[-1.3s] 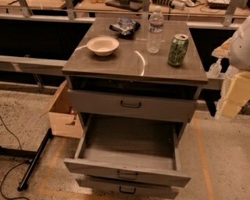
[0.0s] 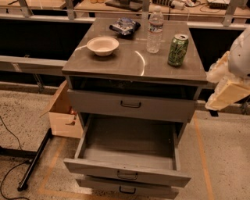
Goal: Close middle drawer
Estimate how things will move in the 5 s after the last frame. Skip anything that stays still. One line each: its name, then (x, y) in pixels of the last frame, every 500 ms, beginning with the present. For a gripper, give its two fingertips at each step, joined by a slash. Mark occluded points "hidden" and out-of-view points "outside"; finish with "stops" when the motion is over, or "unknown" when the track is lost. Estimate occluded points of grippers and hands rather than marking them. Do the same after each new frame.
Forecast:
robot gripper: (208, 78)/(206, 106) (198, 111)/(197, 121) (184, 135)/(183, 140) (173, 150)/(171, 156) (171, 154)/(170, 159) (170, 162)/(169, 167) (169, 178)/(168, 182) (166, 181)/(165, 186) (167, 179)/(166, 184) (166, 177)/(166, 182) (164, 180)/(163, 185)

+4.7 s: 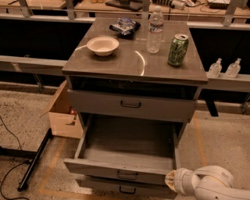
gray drawer with black handle: (129, 149) (129, 149) (129, 149) (129, 146) (130, 139) (131, 132) (132, 128) (132, 125) (132, 122) stops
robot gripper: (166, 177)/(166, 181) (163, 181)/(162, 185) (159, 183)/(158, 187) (151, 176)/(149, 180) (147, 164)/(146, 168) (145, 153)/(144, 156) (146, 145)/(145, 148) (145, 140)/(144, 144) (143, 137)/(142, 140) (143, 136)/(142, 139) (147, 139)/(146, 142)

